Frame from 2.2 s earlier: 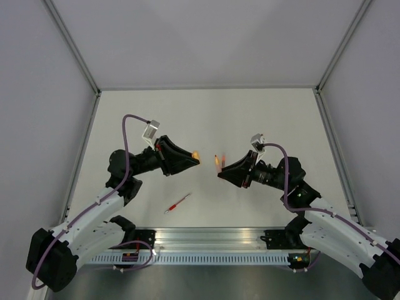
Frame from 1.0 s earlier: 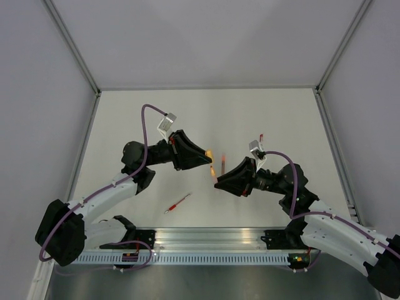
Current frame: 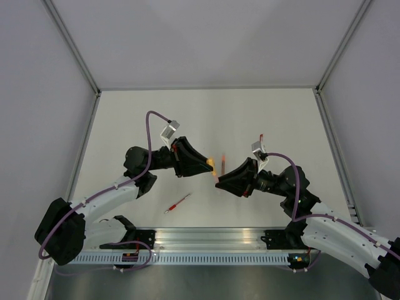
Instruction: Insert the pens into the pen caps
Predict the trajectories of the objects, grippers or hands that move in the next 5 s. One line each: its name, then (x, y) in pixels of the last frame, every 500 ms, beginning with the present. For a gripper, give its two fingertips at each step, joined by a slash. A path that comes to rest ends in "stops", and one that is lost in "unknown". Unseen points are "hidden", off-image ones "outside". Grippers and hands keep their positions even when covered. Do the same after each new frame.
orange highlighter cap: (211, 164) (212, 166) (212, 163) (213, 162) (213, 161) (214, 160) (211, 154) (205, 148) (202, 145) stops
pink highlighter with orange tip: (215, 176) (216, 176) (216, 173) (217, 172) (217, 171) (217, 170) (214, 164) (209, 159) (208, 158) stops
robot's left gripper: (214, 164)/(213, 167) (216, 166)/(215, 170) (218, 168)/(216, 175) (219, 169)/(218, 175) (220, 168)/(220, 172) (220, 169)/(221, 171) (217, 162)/(218, 163) (210, 157)/(212, 157) (207, 153)/(210, 153) (207, 152)/(210, 152) (205, 152)/(214, 154)
robot's right gripper: (216, 183)/(217, 179) (217, 183)/(217, 180) (217, 180)/(218, 177) (217, 180)/(217, 177) (217, 178)/(218, 175) (217, 180)/(219, 174) (215, 172)/(220, 165) (211, 169)/(217, 162) (205, 169)/(209, 166) (206, 167)/(208, 165) (206, 164)/(207, 162)

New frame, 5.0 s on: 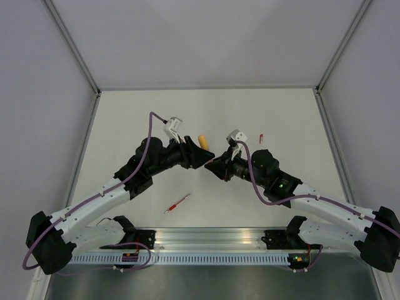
orange highlighter cap: (203, 142) (204, 144) (201, 152) (199, 157) (199, 161) (200, 165) (202, 167) (203, 164) (205, 158) (203, 162) (203, 167)
pink highlighter with orange tip: (208, 155) (209, 157) (206, 165) (205, 169) (204, 172) (204, 176) (205, 178) (206, 176) (207, 170) (206, 174) (206, 178)
robot's left gripper: (205, 152)/(214, 154) (203, 152)/(214, 159) (201, 151)/(210, 163) (200, 151)/(208, 161) (201, 149)/(208, 159) (202, 150)/(205, 157) (207, 155)/(208, 157) (208, 163)/(208, 163) (208, 176)/(208, 176) (194, 149)/(199, 165) (202, 144)/(209, 156)
robot's right gripper: (205, 164)/(207, 163) (207, 167)/(208, 165) (204, 176)/(206, 174) (203, 181)/(204, 178) (202, 183)/(203, 181) (202, 186)/(202, 184) (202, 191)/(202, 189) (203, 192)/(203, 190) (203, 181)/(204, 179) (203, 186)/(203, 184) (203, 190)/(203, 188)

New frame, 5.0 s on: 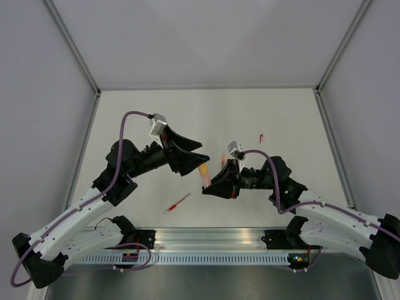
orange highlighter cap: (203, 167) (202, 167) (201, 167) (191, 159) (181, 149) (179, 144) (186, 145) (189, 151) (190, 156) (191, 158) (188, 159)
pink highlighter with orange tip: (206, 178) (206, 179) (205, 178) (198, 171) (190, 161) (187, 155) (193, 157) (195, 163) (197, 168) stops
robot's left gripper: (202, 144)/(209, 156) (209, 161)/(209, 163) (209, 163)/(209, 166) (202, 156)/(202, 159) (199, 157)/(199, 159) (198, 152)/(198, 162) (200, 159)/(203, 174) (197, 152)/(201, 168) (196, 146)/(200, 161) (196, 148)/(198, 155) (197, 154)/(197, 156)
robot's right gripper: (203, 190)/(203, 188) (203, 192)/(203, 189) (204, 192)/(204, 190) (199, 182)/(199, 180) (190, 170)/(191, 168) (188, 166)/(189, 163) (193, 166)/(193, 164) (196, 174)/(196, 171) (197, 178)/(197, 176) (197, 181)/(197, 178) (198, 183)/(198, 180)

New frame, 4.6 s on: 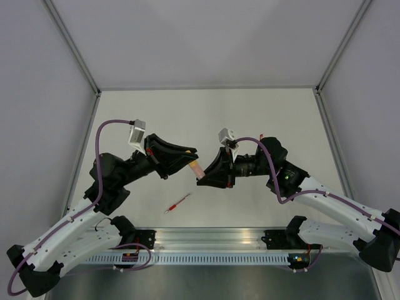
orange highlighter cap: (191, 158) (188, 159) (185, 157) (184, 159) (188, 162) (196, 164) (205, 161) (209, 160) hidden hidden hidden
pink highlighter with orange tip: (198, 170) (196, 170) (193, 167) (193, 166) (196, 169) (202, 171) (206, 171) hidden (210, 167) stops
robot's left gripper: (197, 151)/(197, 152) (195, 153)/(195, 155) (191, 147)/(191, 149) (191, 152)/(192, 153) (194, 149)/(194, 152) (180, 136)/(192, 144) (163, 156)/(182, 155) (152, 152)/(170, 150) (152, 153)/(171, 150) (151, 152)/(170, 150) (148, 152)/(166, 149)
robot's right gripper: (197, 181)/(197, 179) (197, 181)/(197, 178) (193, 177)/(193, 174) (192, 173)/(193, 171) (191, 170)/(192, 167) (202, 181)/(203, 179) (206, 172)/(209, 172) (209, 167)/(212, 167) (211, 164)/(214, 165) (209, 166)/(214, 167) (194, 165)/(202, 159)

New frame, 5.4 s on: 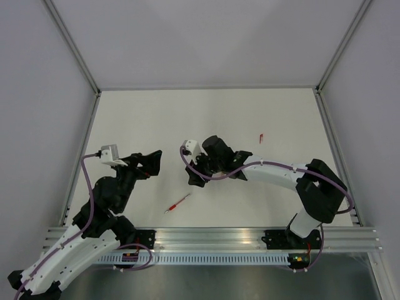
thin red pen: (177, 203) (177, 203) (177, 203) (175, 193) (181, 181) (189, 169) (192, 166) (193, 162) (192, 155) (190, 149) (184, 153)
robot's left gripper: (142, 153)/(160, 150) (135, 154)/(152, 152) (133, 155)/(149, 152) (132, 155)/(149, 152) (138, 157)/(156, 152) (151, 158)/(170, 152) (137, 159)/(151, 147) (161, 166)/(171, 157) (171, 161)/(178, 156) (181, 157)/(186, 156) (185, 159)/(190, 159)
robot's right gripper: (189, 183)/(194, 173) (185, 200)/(187, 189) (185, 200)/(188, 189) (186, 193)/(186, 192) (193, 179)/(193, 179) (197, 175)/(197, 175) (201, 171)/(201, 171) (202, 172)/(202, 172) (200, 165)/(200, 165) (196, 161)/(196, 161) (191, 165)/(191, 165)

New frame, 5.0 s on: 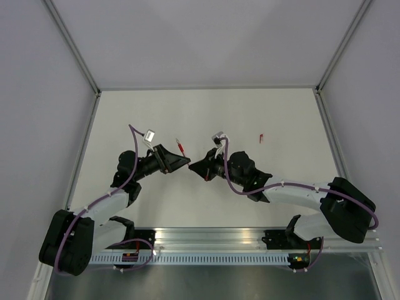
thin red pen: (184, 154) (181, 156) (194, 161) (202, 169) (204, 169) (209, 167) (210, 167) (209, 165) (200, 159) (189, 153) (186, 151)
robot's left gripper: (186, 159)/(190, 159) (190, 160)/(190, 160) (201, 165)/(201, 165) (210, 175)/(210, 175) (210, 174)/(211, 177) (210, 174)/(212, 178) (212, 176)/(214, 180) (213, 177)/(213, 177) (197, 160)/(197, 160) (192, 158)/(192, 158) (192, 158)/(192, 158)
robot's right gripper: (191, 165)/(191, 165) (186, 170)/(189, 168) (194, 163)/(200, 157) (199, 158)/(203, 155) (201, 157)/(201, 157) (209, 156)/(209, 156) (210, 156)/(210, 156) (209, 157)/(218, 153) (246, 121)/(258, 124) (254, 131)/(264, 132) (258, 135)/(267, 135)

